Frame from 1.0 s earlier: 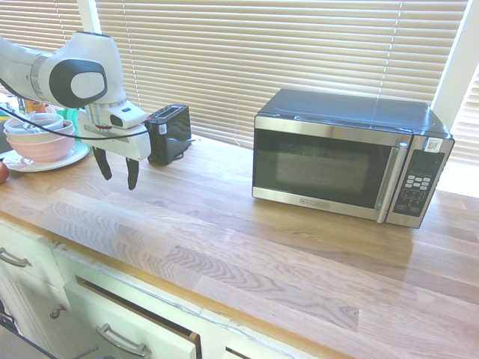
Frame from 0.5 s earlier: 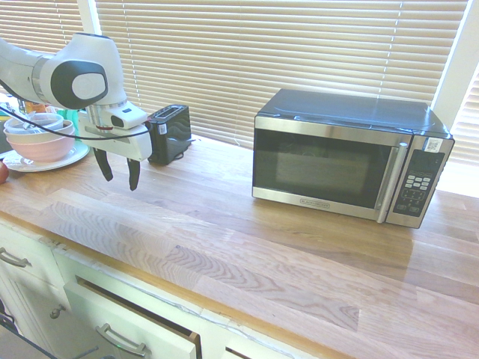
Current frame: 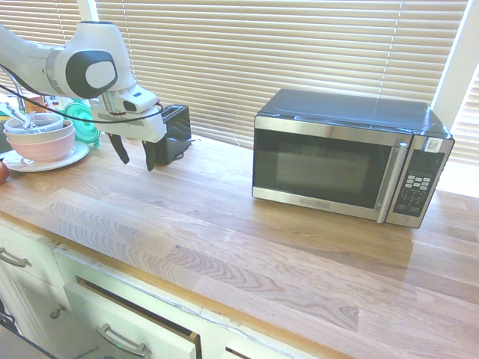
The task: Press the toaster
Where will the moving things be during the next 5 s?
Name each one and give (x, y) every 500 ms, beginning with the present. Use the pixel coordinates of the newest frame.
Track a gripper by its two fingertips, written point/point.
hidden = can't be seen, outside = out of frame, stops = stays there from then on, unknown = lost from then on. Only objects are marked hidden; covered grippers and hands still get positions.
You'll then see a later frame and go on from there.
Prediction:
gripper: (150, 168)/(126, 162) (152, 144)/(128, 141) (162, 128)/(137, 128) (159, 118)/(135, 118) (160, 114)/(136, 115) (161, 115)/(138, 115) (158, 114)/(146, 115) (154, 119)/(152, 119) (152, 119)/(152, 119) (153, 122)/(153, 122) (155, 128)/(155, 128)

